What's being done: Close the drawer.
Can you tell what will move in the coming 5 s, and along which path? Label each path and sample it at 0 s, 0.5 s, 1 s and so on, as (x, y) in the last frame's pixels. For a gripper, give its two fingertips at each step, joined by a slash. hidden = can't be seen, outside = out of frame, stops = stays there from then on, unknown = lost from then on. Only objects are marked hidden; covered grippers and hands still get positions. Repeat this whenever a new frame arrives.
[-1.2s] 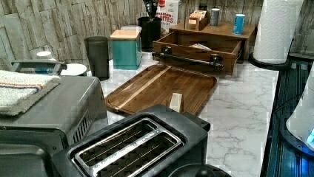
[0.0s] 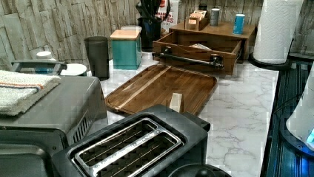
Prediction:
wooden drawer with metal handle: (199, 51) (199, 51) (199, 51) (200, 50) (203, 48) (206, 44) (210, 41) stops
black robot gripper: (149, 43)/(152, 42) (160, 58)/(163, 57) (171, 73)/(174, 72) (179, 69)/(182, 68) (185, 64)/(188, 64) (188, 59)/(191, 59) (191, 54)/(194, 53) stops

